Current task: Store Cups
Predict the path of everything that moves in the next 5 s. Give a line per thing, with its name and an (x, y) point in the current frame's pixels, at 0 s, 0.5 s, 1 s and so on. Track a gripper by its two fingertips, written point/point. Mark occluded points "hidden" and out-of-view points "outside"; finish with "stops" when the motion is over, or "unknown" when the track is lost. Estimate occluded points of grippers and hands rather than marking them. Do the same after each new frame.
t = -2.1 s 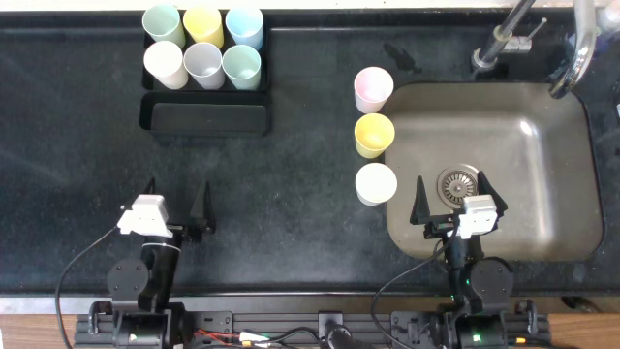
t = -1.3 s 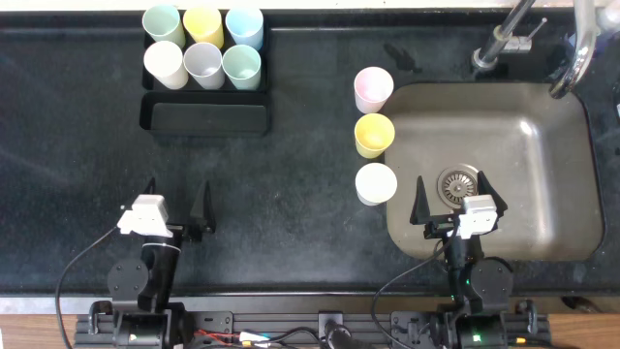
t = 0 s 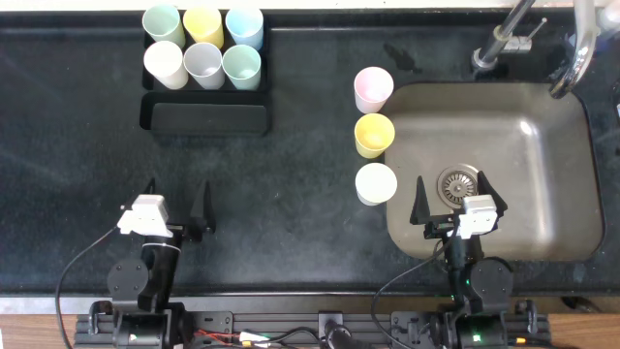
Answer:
robot's left gripper: (155, 179)/(203, 181) (151, 179)/(200, 180) (150, 127)/(199, 124) (222, 20)/(276, 25) (307, 52)/(354, 51) (318, 62)/(365, 56) (325, 83)/(370, 75) (326, 82)/(370, 75) (332, 84)/(366, 76) (337, 88)/(357, 83) (349, 86)/(352, 85)

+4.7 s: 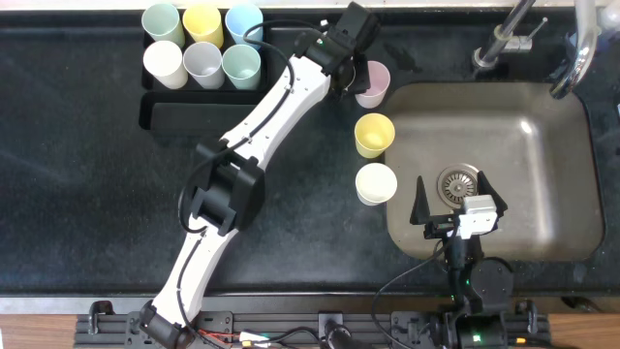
pink cup: (370, 83) (363, 81) (316, 44) (235, 61) (146, 90) (153, 99) stops
robot's left gripper: (342, 86)/(358, 83) (349, 87)/(350, 87) (308, 58)/(310, 58) (171, 78)/(173, 77) (127, 98)/(130, 97) (136, 107)/(139, 107) (138, 106)/(140, 106) (143, 106)/(146, 106) (142, 103)/(147, 103) (136, 105)/(154, 104) (94, 92)/(137, 83)

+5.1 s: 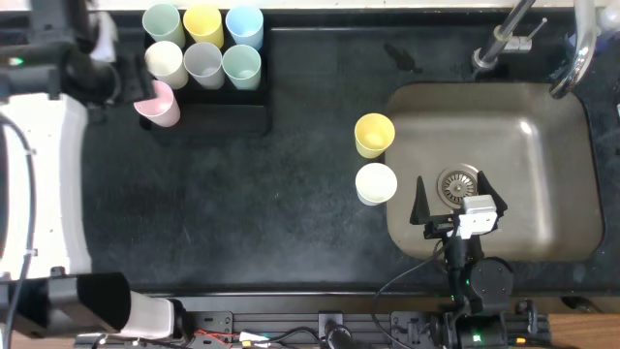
yellow cup: (374, 135) (374, 135) (374, 135) (374, 135) (374, 135) (374, 134) (372, 131) (369, 126) (336, 113) (259, 98) (196, 87)
robot's left gripper: (107, 94)/(151, 83) (249, 92)/(293, 86) (318, 120)/(362, 123) (330, 133)/(372, 137) (339, 127)/(376, 130) (338, 126)/(362, 126) (345, 127)/(360, 127) (353, 128)/(355, 128) (330, 85)/(332, 84) (219, 78)/(220, 76) (193, 110)/(193, 109)

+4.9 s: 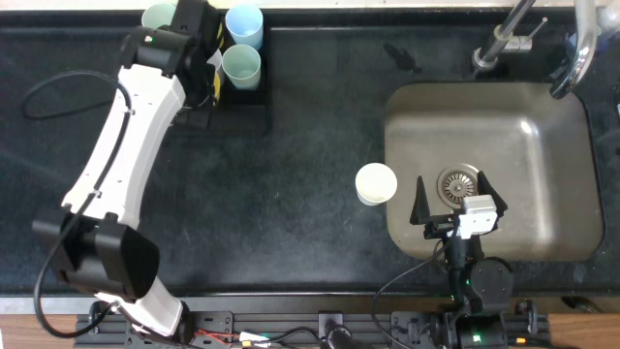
yellow cup: (197, 86) (196, 91) (195, 94) (195, 95) (196, 101) (195, 102) stops
robot's left gripper: (195, 109)/(195, 107) (191, 113)/(191, 112) (196, 115)/(196, 113) (193, 115)/(193, 114) (196, 121)/(196, 120) (195, 122)/(195, 120) (195, 125)/(195, 122) (196, 130)/(196, 116) (189, 127)/(189, 105) (134, 50)/(135, 9) (88, 52)/(141, 33)

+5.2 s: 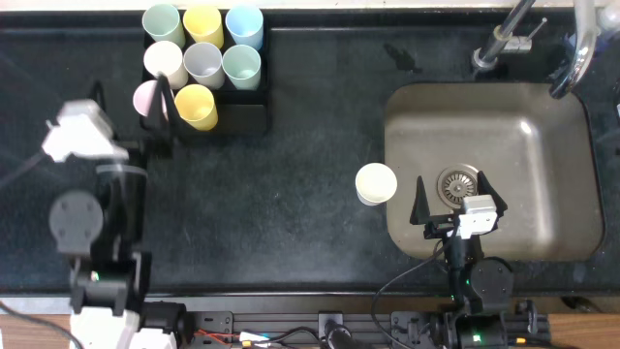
robot's left gripper: (102, 86)/(162, 83) (125, 146)/(182, 148) (133, 169)/(187, 169) (146, 183)/(193, 178) stops

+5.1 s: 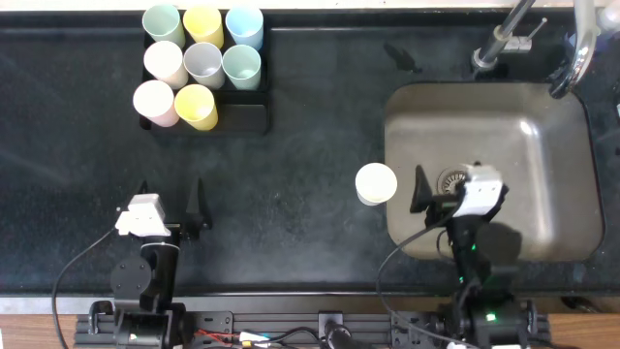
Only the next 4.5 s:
robot's right gripper: (420, 164)/(474, 160) (430, 155)/(489, 153) (408, 169)/(462, 162) (395, 188)/(445, 188) (401, 189)/(453, 192) (397, 177)/(446, 177) (392, 182)/(438, 179) (388, 180)/(429, 174) (384, 179)/(413, 173) (394, 181)/(399, 180)

